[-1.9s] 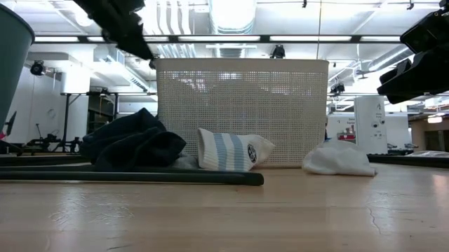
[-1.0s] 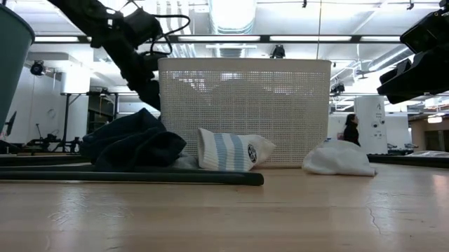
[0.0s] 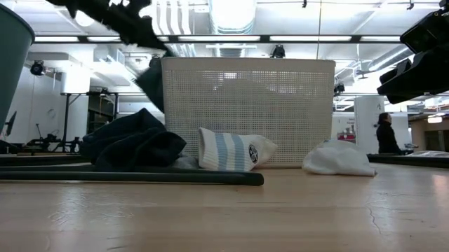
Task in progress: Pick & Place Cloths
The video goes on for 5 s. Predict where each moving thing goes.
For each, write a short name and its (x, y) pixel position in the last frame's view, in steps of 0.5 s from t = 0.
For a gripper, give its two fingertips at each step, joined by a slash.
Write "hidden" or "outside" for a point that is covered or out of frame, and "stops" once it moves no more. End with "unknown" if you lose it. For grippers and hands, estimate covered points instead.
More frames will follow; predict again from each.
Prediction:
dark green cloth: (172, 93) (196, 56) (197, 66) (198, 77) hidden hidden hidden hidden hidden hidden hidden
robot's left gripper: (168, 47)/(168, 47) (200, 12)/(200, 12) (227, 23)/(228, 23) (218, 64)/(220, 61) (210, 51)/(217, 40) (194, 21)/(198, 6) (176, 12)/outside outside (149, 8)/outside (139, 21)/outside (115, 50)/(96, 29)

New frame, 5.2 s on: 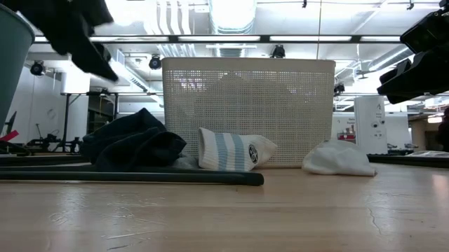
navy blue cloth: (133, 143) (133, 143) (133, 143) (133, 142) (151, 115) (196, 89) (260, 80) (293, 115) (284, 157) stops
gray sock: (182, 162) (182, 162) (183, 162) (184, 162) (206, 153) hidden (222, 153) (222, 150) hidden hidden hidden
white sock with blue stripes: (235, 150) (235, 150) (235, 150) (235, 150) (243, 150) (253, 153) (254, 156) (261, 160) hidden hidden hidden
robot's left gripper: (116, 78)/(105, 66) (131, 112)/(126, 112) (132, 130)/(127, 134) (136, 124)/(135, 124) (167, 51)/(167, 50) outside outside outside outside outside outside

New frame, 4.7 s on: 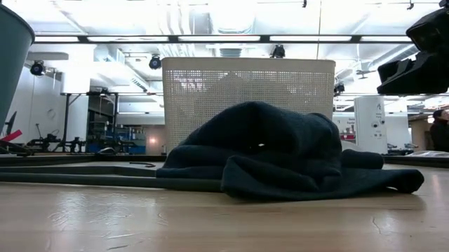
navy blue cloth: (284, 156) (284, 156) (284, 156) (284, 156) (285, 158) (295, 143) (335, 73) (382, 4) hidden hidden hidden
robot's left gripper: outside outside outside (96, 9)/outside (88, 27)/(55, 6) (99, 41)/(75, 22) stops
robot's right gripper: (383, 96)/(383, 96) (370, 72)/(370, 72) (358, 25)/(358, 25) (298, 70)/(289, 82) (282, 144)/(270, 143) (276, 147)/(276, 147) (297, 5)/(297, 5) outside outside outside outside

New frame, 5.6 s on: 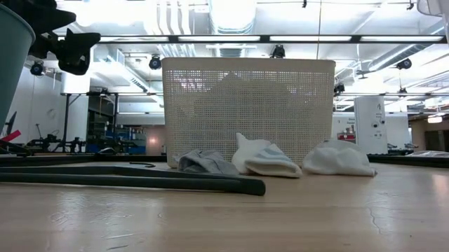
robot's left gripper: (99, 44)/(75, 25) (99, 44)/(75, 25) (99, 44)/(75, 25) (99, 44)/(75, 25) (99, 44)/(75, 25) (99, 44)/(75, 25) (99, 43)/(75, 25) (99, 44)/(75, 25) (99, 41)/(76, 22) outside (129, 9)/outside
robot's right gripper: outside outside (353, 4)/(353, 4) (374, 15)/(374, 15) (387, 39)/(387, 39) (378, 54)/(378, 54) stops

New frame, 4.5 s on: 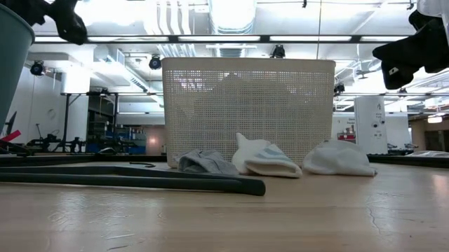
gray sock: (206, 163) (206, 163) (206, 163) (206, 163) (207, 164) (207, 165) (199, 121) (105, 44) (34, 1) hidden hidden
robot's left gripper: outside (129, 9)/outside (178, 53)/(164, 40) (207, 106)/(197, 109) (212, 156)/(204, 166) (209, 167)/(208, 168) (197, 105)/(197, 105) outside outside outside outside

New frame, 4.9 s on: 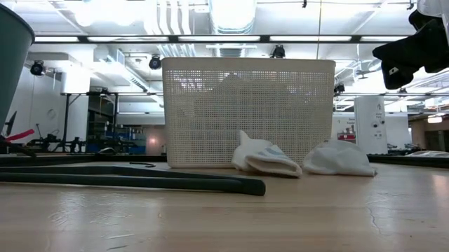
robot's left gripper: outside outside outside outside outside outside (225, 28)/outside (251, 65)/(251, 45) (259, 117)/(264, 116) (264, 158)/(273, 164) (267, 174)/(274, 179)

